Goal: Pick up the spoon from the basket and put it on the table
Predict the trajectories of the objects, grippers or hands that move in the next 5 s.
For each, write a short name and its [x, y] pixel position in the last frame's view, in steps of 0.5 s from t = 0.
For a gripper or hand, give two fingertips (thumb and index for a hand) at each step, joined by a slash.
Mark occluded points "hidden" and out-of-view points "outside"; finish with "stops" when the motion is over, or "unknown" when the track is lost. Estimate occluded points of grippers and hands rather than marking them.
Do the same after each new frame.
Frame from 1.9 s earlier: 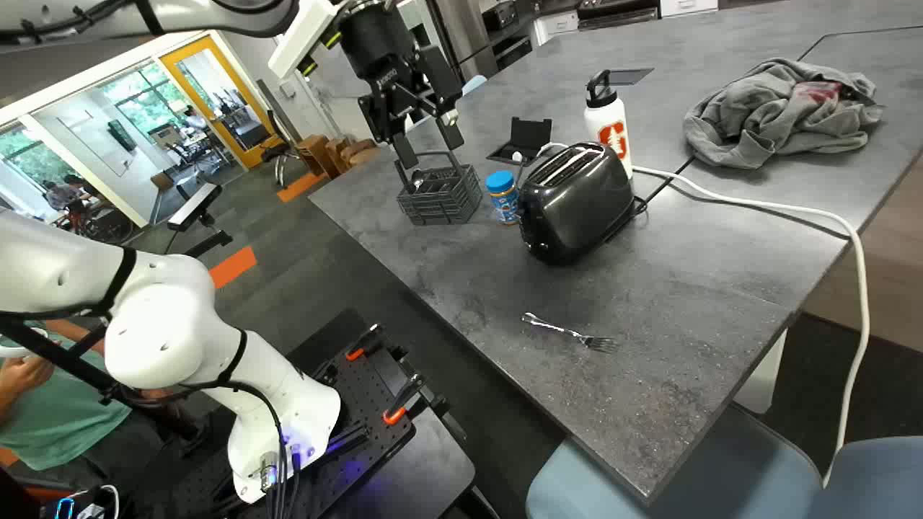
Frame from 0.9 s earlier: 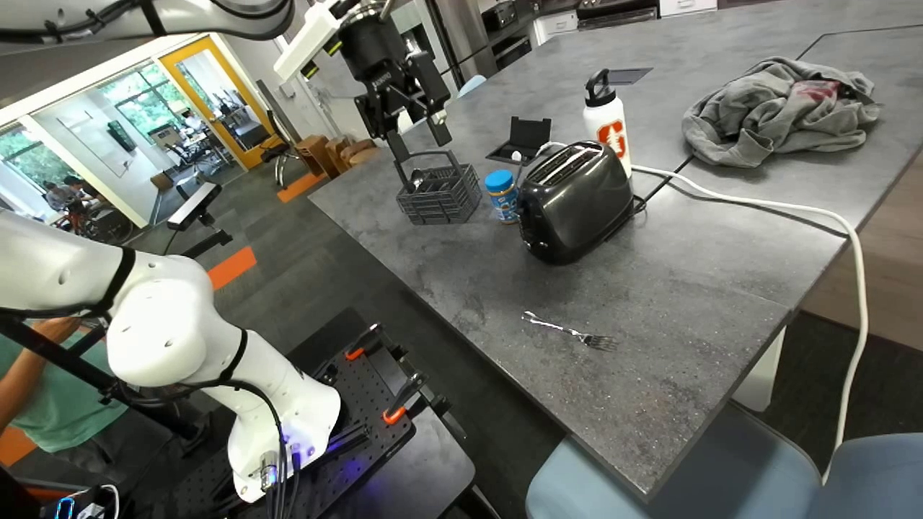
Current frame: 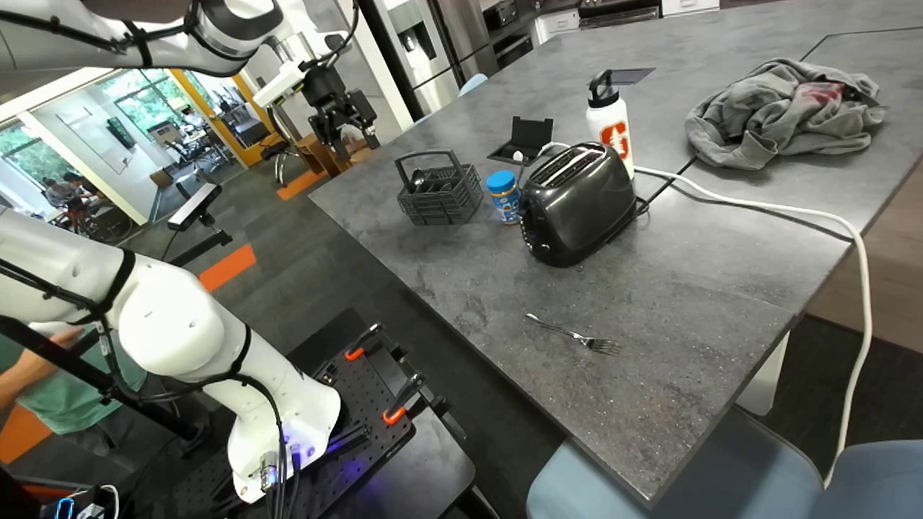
human hand: [64, 333]/[81, 333] [31, 366]/[41, 378] [62, 374]/[77, 386] [88, 355]/[105, 366] [90, 346]/[106, 357] [90, 345]/[107, 357] [95, 348]/[112, 360] [105, 354]/[119, 364] [114, 356]/[129, 369] [117, 359]/[132, 372] [120, 362]/[135, 374]
gripper: [377, 147]/[349, 160] [376, 146]/[351, 158] [345, 153]/[330, 154] [367, 170]/[354, 160] [379, 174]/[364, 163] [379, 174]/[366, 160] [383, 177]/[374, 161] [389, 181]/[380, 165] [398, 179]/[390, 166] [410, 178]/[403, 166] [414, 178]/[410, 171]

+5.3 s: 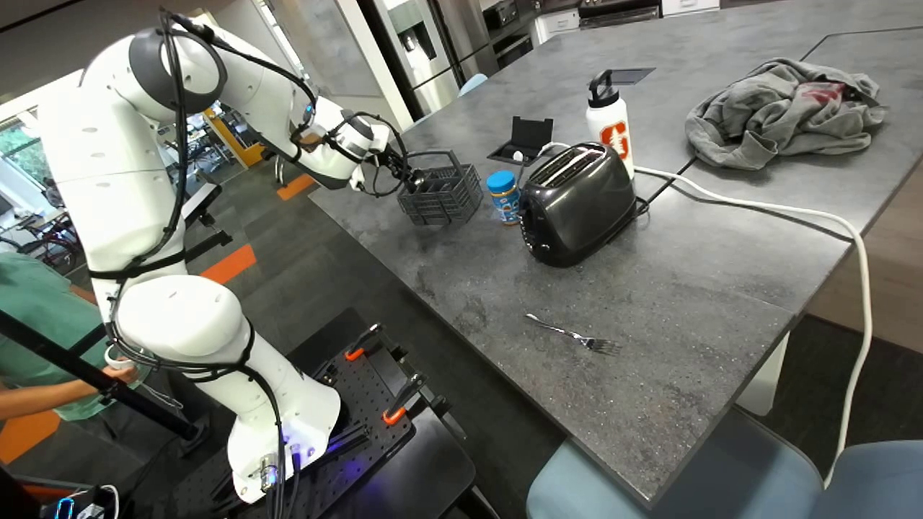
metal spoon: [425, 196] [425, 196] [425, 196] [427, 196] [427, 195] [423, 179] [421, 172] [416, 163] [403, 157] [379, 169] [395, 186]
human hand: [121, 363]/[137, 375] [123, 365]/[139, 375] [125, 368]/[140, 378] [127, 370]/[141, 380] [104, 363]/[117, 374] [88, 382]/[105, 392] [77, 385]/[97, 395] [52, 383]/[72, 395] [16, 367]/[35, 381] [20, 347]/[40, 364] [34, 372]/[54, 383]
gripper: [414, 179]/[409, 170] [415, 177]/[410, 170] [414, 172]/[412, 169] [420, 180]/[417, 176] [419, 179]/[418, 178] [414, 163]/[413, 162] [414, 160]/[413, 158] [409, 146]/[409, 144] [400, 139]/[400, 137] [375, 153]/[375, 152] [382, 160]/[382, 161]

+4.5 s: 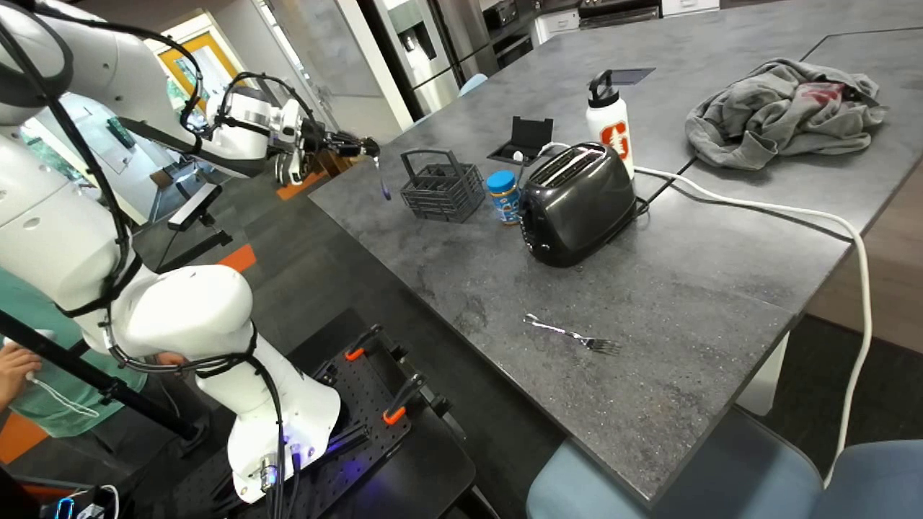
metal spoon: [378, 170] [396, 187] [415, 204] [424, 208] [441, 210] [455, 226] [463, 249] [465, 255] [468, 260] stops
human hand: [20, 346]/[40, 363] [35, 374]/[55, 384] [49, 402]/[70, 405] [68, 407]/[92, 412] [82, 418]/[105, 427] [87, 432]/[105, 444] [87, 440]/[101, 456] [60, 430]/[75, 444] [32, 421]/[49, 432] [7, 412]/[24, 421] [3, 406]/[13, 416]
gripper: [374, 152]/[374, 152] [384, 162]/[384, 162] [420, 187]/[420, 188] [423, 191]/[422, 192] [439, 193]/[439, 194] [453, 214]/[453, 215] [456, 238]/[455, 240] [457, 248]/[454, 252] [457, 236]/[446, 253] [433, 210]/[420, 231] [407, 184]/[394, 204]

